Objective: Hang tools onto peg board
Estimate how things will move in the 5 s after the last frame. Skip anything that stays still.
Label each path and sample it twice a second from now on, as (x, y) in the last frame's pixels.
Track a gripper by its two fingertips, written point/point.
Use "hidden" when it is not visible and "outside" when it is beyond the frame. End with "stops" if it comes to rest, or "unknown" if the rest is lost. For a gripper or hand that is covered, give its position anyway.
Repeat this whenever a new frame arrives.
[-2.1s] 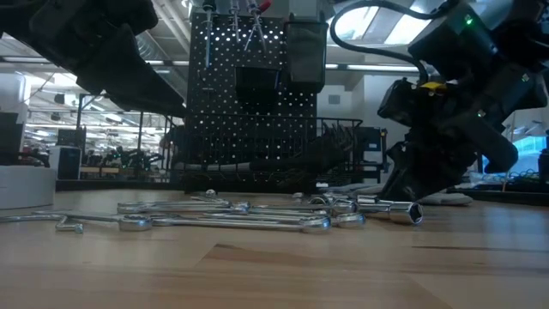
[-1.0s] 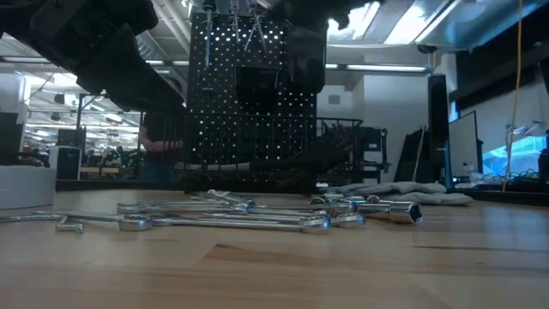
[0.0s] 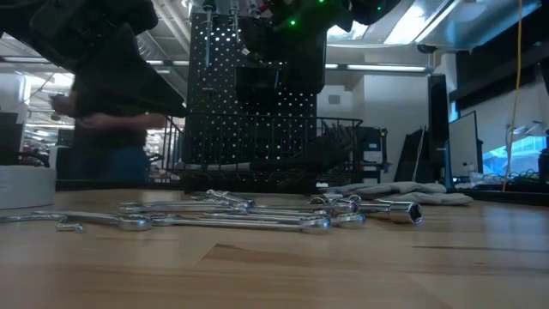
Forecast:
short chrome socket: (249, 54) hidden (422, 212) (452, 215) (484, 218) hidden hidden (546, 221) (494, 207) (396, 138) (289, 40)
robot's right gripper: (251, 51)/(255, 52) (255, 54)/(261, 55) (245, 28)/(258, 27) outside (353, 133)/(349, 129) (473, 127)/(443, 144) outside outside (516, 214)/(500, 212) (378, 55)/(371, 60) outside

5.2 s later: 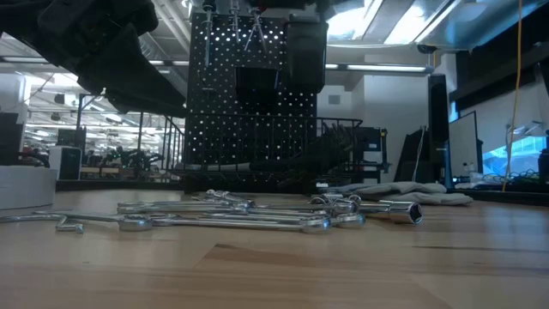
short chrome socket: (254, 8) (257, 27) hidden hidden hidden hidden hidden hidden hidden hidden hidden
robot's right gripper: outside (262, 36)/(266, 37) (263, 44)/(273, 46) (291, 4)/(296, 9) (393, 40)/(381, 50) (362, 130)/(359, 129) (354, 160)/(351, 162) (349, 188)/(347, 185) (349, 206)/(346, 202) (349, 202)/(347, 200) (341, 140)/(341, 141)

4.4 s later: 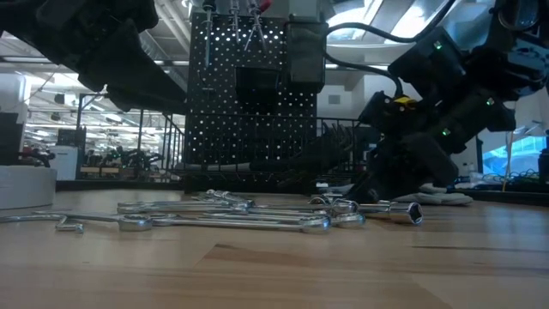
robot's right gripper: (350, 205)/(347, 203) (344, 154)/(343, 154) (294, 26)/(298, 31) outside (244, 43)/(253, 40) (244, 44)/(260, 38) outside (325, 111)/(326, 105) (322, 153)/(323, 154) (319, 181)/(321, 179) (329, 193)/(330, 189)

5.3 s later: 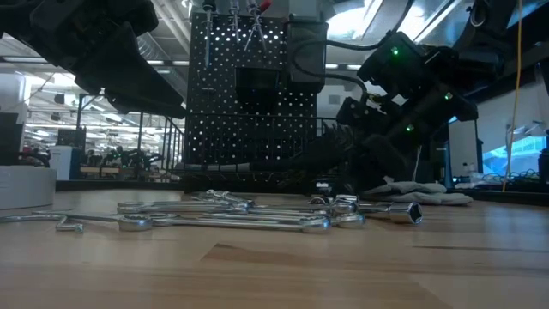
small chrome socket: (342, 199) (340, 199) (302, 112) (259, 27) hidden hidden hidden hidden hidden hidden hidden
robot's right gripper: (327, 190)/(328, 188) (327, 189)/(327, 188) (297, 106)/(298, 106) outside/(254, 1) (254, 36)/(258, 36) (257, 46)/(267, 46) (284, 6)/(290, 8) (352, 60)/(345, 68) (381, 155)/(372, 162) (378, 185)/(372, 189) (379, 207)/(374, 207)

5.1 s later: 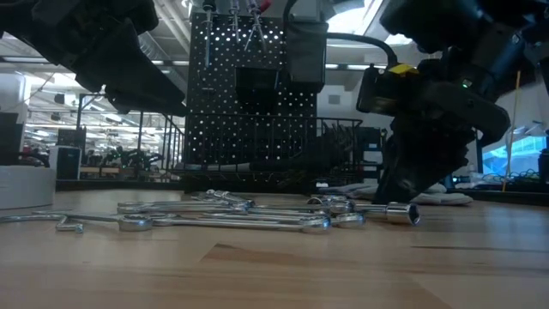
slim chrome socket: (387, 205) (386, 205) (375, 194) (319, 128) (254, 38) hidden hidden hidden hidden hidden hidden
robot's right gripper: (385, 211)/(379, 210) (395, 219)/(387, 215) (388, 214)/(382, 210) (315, 120)/(313, 119) (245, 18)/(251, 17) (251, 36)/(259, 34) (251, 39)/(263, 38) (272, 7)/(276, 10) (331, 117)/(329, 119) (334, 162)/(332, 161) (331, 181)/(331, 180)

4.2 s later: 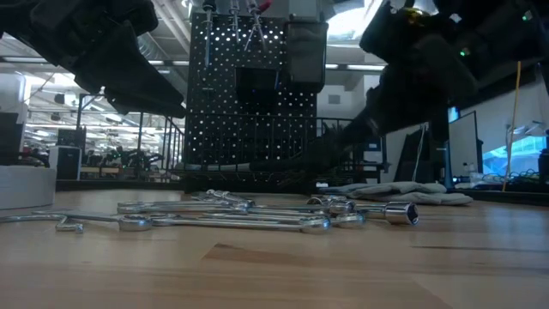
wide chrome socket: (333, 202) (333, 202) (333, 202) (333, 202) (330, 185) (327, 167) (314, 130) (256, 13) hidden hidden hidden
robot's right gripper: (337, 131)/(336, 133) (328, 170)/(329, 169) (332, 183)/(332, 183) (337, 189)/(336, 187) (336, 206)/(334, 203) (333, 204)/(332, 203) (318, 125)/(319, 125) (255, 17)/(259, 15) (246, 24)/(251, 23) (252, 42)/(262, 39) (269, 1)/(275, 2)

